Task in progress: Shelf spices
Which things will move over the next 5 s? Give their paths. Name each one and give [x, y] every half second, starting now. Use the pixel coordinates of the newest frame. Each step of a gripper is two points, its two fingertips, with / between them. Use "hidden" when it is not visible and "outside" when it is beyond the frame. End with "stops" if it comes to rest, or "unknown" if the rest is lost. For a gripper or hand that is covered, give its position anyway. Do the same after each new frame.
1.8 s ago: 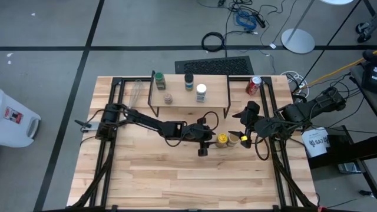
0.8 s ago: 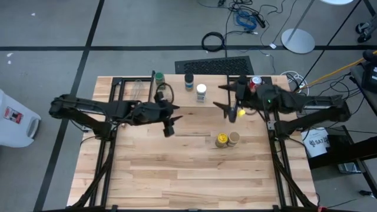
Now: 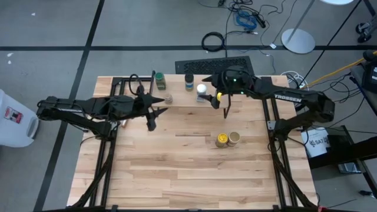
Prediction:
white-capped spice bottle: [201, 93] [201, 93] [201, 97] [200, 101] [204, 137] [208, 151] [205, 149] [204, 146] [206, 144] [207, 141] [206, 140]
robot's right gripper: [199, 95]/[202, 81] [198, 94]/[201, 82] [198, 93]/[200, 85] [196, 103]/[197, 96] [202, 140]/[200, 131] [208, 156]/[206, 147] [202, 153]/[202, 145] [201, 149]/[201, 141] [202, 147]/[203, 139] [203, 144]/[203, 136] [203, 143]/[203, 135]

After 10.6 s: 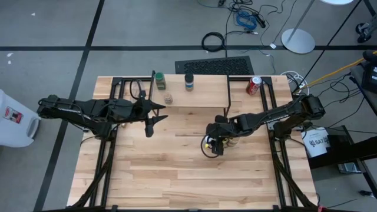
robot's left gripper: [166, 107]/[168, 115] [166, 107]/[168, 115] [166, 107]/[168, 115] [166, 107]/[168, 115] [166, 107]/[168, 115] [166, 107]/[168, 115] [166, 107]/[168, 115] [162, 87]/[166, 95] [168, 82]/[170, 90] [178, 78]/[181, 85] [181, 74]/[185, 83]
robot's right gripper: [209, 142]/[210, 135] [209, 141]/[211, 133] [210, 140]/[212, 132] [209, 141]/[212, 133] [209, 142]/[212, 132] [209, 142]/[212, 132] [207, 142]/[209, 131] [211, 147]/[211, 136] [205, 134]/[206, 123] [205, 131]/[206, 119] [205, 131]/[206, 119]

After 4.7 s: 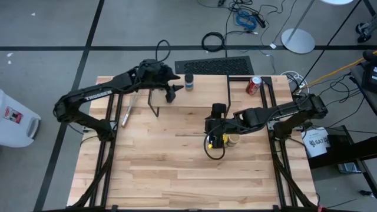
robot's left gripper: [180, 77]/[183, 86] [181, 77]/[184, 87] [170, 92]/[173, 101] [167, 100]/[169, 111] [165, 91]/[169, 105] [167, 90]/[170, 104] [170, 93]/[172, 107] [170, 95]/[171, 106] [170, 95]/[171, 106] stops

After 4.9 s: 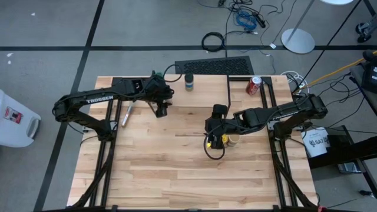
small clear pinkish spice jar: [168, 98] [168, 97] [166, 104] [163, 117] hidden hidden [152, 129] [150, 131] [150, 135] [153, 136] [155, 136]
robot's left gripper: [170, 96]/[171, 103] [170, 95]/[171, 102] [169, 101]/[170, 109] [165, 116]/[165, 123] [162, 124]/[162, 132] [158, 128]/[158, 136] [155, 126]/[156, 133] [152, 126]/[153, 133] [153, 135]/[153, 141] [157, 132]/[157, 139] [161, 130]/[162, 137]

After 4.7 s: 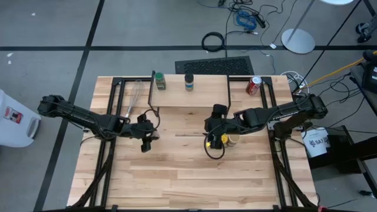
small clear pinkish spice jar: [155, 135] [156, 137] [157, 138] [157, 140] stops
robot's left gripper: [157, 131]/[158, 138] [162, 132]/[163, 139] [162, 133]/[163, 140] [161, 135]/[162, 142] [160, 135]/[161, 142] [160, 135]/[161, 141] [159, 134]/[160, 142] [159, 136]/[160, 143] [159, 138]/[160, 147] [161, 136]/[162, 147] [159, 127]/[160, 140]

